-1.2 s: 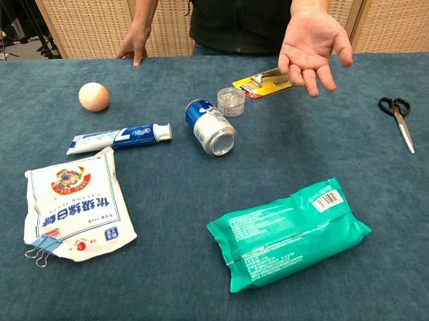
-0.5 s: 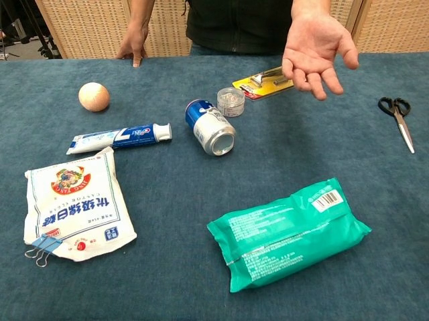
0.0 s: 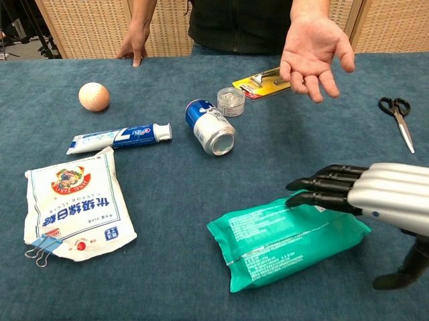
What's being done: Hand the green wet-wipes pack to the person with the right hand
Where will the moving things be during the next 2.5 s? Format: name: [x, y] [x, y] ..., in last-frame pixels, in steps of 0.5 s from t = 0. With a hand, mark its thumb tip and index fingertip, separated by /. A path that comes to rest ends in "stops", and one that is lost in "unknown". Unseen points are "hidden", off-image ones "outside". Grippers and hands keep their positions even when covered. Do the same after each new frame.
green wet-wipes pack: [290, 235] [290, 230] [310, 135] [323, 45] [316, 38] [313, 49]
five-fingered robot hand: [375, 284]/[287, 203] [329, 261]/[269, 196] [333, 167]/[293, 98] [336, 79]/[309, 15] [324, 67]/[313, 13] [360, 46]/[361, 8]
human hand on the right: [350, 70]/[336, 96] [349, 70]/[336, 95] [350, 69]/[338, 93] [350, 66]/[337, 89] [347, 59]/[333, 86] [347, 57]/[332, 88]

